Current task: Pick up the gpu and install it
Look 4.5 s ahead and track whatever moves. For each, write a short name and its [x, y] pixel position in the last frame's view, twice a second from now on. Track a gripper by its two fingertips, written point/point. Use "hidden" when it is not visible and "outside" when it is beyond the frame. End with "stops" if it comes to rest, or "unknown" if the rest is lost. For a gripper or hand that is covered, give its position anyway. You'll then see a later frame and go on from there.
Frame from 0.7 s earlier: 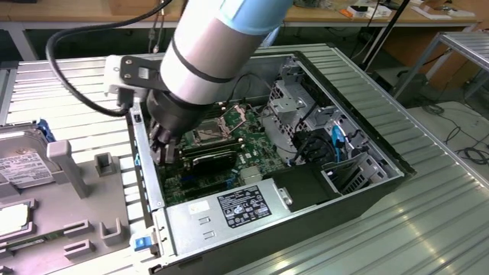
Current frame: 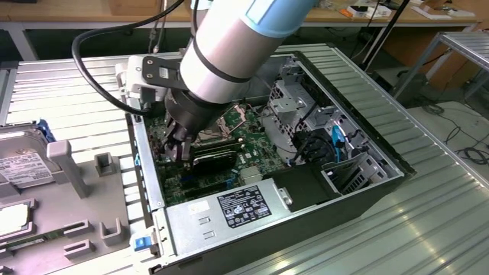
gripper: [163, 149]/[163, 150] [161, 150]/[161, 150] [159, 151]/[159, 151] [157, 152]/[157, 152] [156, 152]/[156, 152] [157, 154]/[157, 154] [157, 156]/[157, 156] [166, 153]/[166, 153] [180, 147]/[180, 148] [193, 145]/[193, 145]

